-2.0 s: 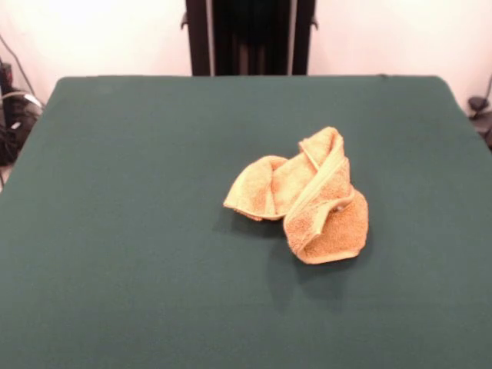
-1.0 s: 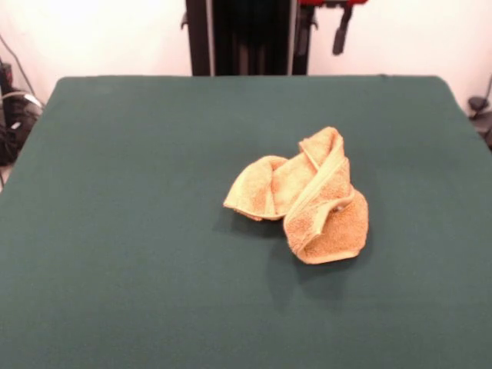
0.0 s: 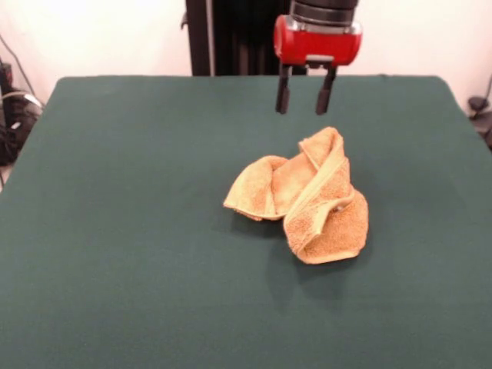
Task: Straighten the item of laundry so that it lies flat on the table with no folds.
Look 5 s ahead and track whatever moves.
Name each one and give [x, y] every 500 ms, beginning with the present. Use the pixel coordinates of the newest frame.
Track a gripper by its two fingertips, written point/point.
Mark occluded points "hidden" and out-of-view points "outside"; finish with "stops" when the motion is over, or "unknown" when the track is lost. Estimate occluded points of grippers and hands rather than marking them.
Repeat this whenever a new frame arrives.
orange towel: [307, 198] [307, 198] [307, 198] [307, 198] [308, 198] [313, 194] [323, 188] [324, 188] [322, 188] [322, 188] [334, 190]
gripper: [320, 114]/[291, 113] [289, 118]/[259, 116] [279, 131]/[249, 129] [296, 163]/[267, 164] [308, 176]/[280, 180] [323, 176]/[295, 181] [350, 163]/[322, 170] [358, 147]/[330, 155] [358, 142]/[330, 150] [362, 141]/[334, 149] [373, 142]/[345, 150]

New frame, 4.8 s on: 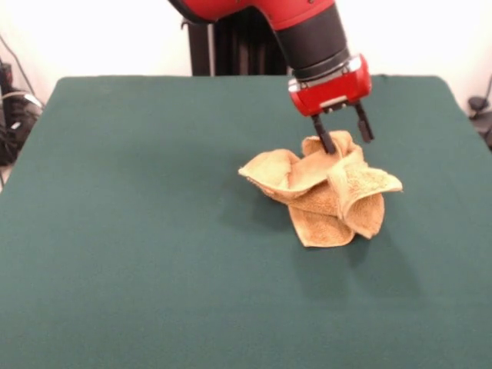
orange towel: [323, 188] [351, 192] [374, 195] [374, 196] [372, 197] [370, 198] [365, 194] [358, 188] [352, 182] stops
gripper: [370, 141]/[342, 150] [389, 143]/[360, 152] [404, 145]/[375, 153] [392, 151]/[363, 158] [367, 164]/[354, 167] [351, 172]/[351, 172] [340, 158]/[340, 158] [332, 83]/[332, 83] [338, 42]/[304, 41] [313, 42]/[280, 40] [301, 45]/[265, 42]

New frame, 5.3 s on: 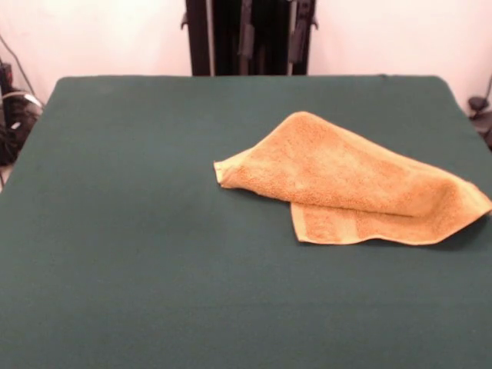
gripper: [294, 64]/[258, 60] [289, 103]/[254, 100] [277, 137]/[277, 137] [278, 146]/[278, 146] [295, 160]/[295, 160] [333, 160]/[298, 159] [335, 159]/[300, 159] [331, 162]/[331, 162] [333, 171]/[333, 171] [331, 189]/[331, 189] [334, 196]/[334, 196]

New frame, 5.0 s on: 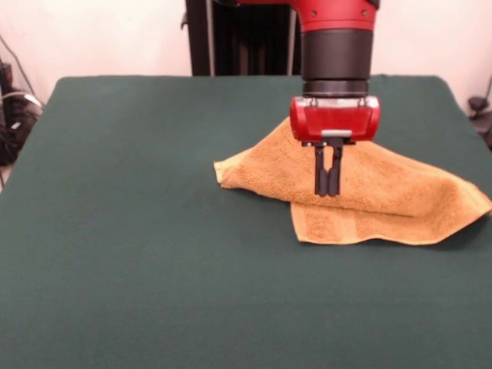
orange towel: [352, 182] [352, 182] [352, 182] [352, 182] [352, 183] [352, 184] [349, 187] [327, 206] [275, 230] [249, 238] [249, 238]
gripper: [334, 196]/[334, 196] [336, 198]/[336, 198] [335, 210]/[335, 210] [339, 225]/[339, 225] [337, 234]/[337, 234] [337, 237]/[337, 237] [335, 238]/[335, 238] [289, 246]/[289, 246] [169, 244]/[169, 244] [124, 225]/[124, 225] [116, 205]/[116, 205]

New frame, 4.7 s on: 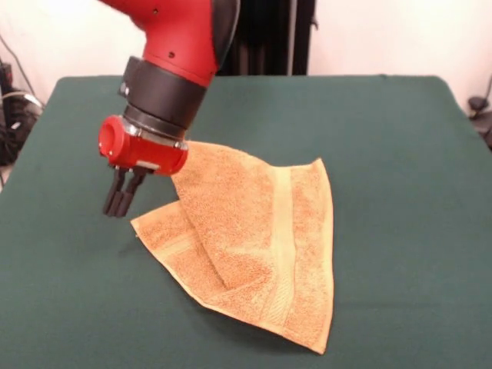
orange towel: [249, 238] [249, 238] [249, 238] [249, 238] [249, 238] [252, 238] [258, 239] [267, 240] [273, 241] stops
gripper: [117, 215]/[117, 215] [108, 202]/[108, 202] [72, 180]/[72, 180] [108, 187]/[108, 187] [153, 194]/[153, 194] [181, 192]/[181, 192] [208, 191]/[208, 191] [252, 190]/[252, 190] [268, 189]/[268, 189] [274, 187]/[274, 187] [278, 178]/[278, 178]

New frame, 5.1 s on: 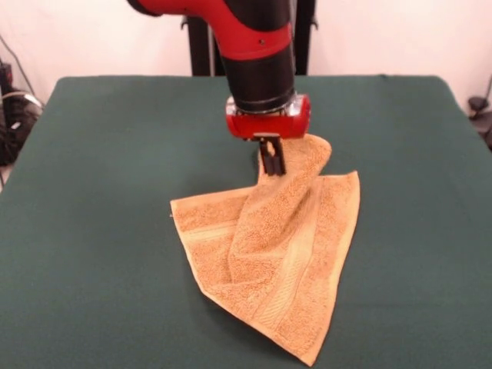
gripper: [281, 174]/[281, 174] [311, 157]/[311, 157] [326, 156]/[326, 156] [297, 181]/[297, 181] [248, 194]/[248, 194] [220, 195]/[220, 195] [191, 209]/[191, 209] [186, 227]/[186, 227] [185, 228]/[185, 228] [181, 228]/[181, 228] [137, 223]/[137, 223]

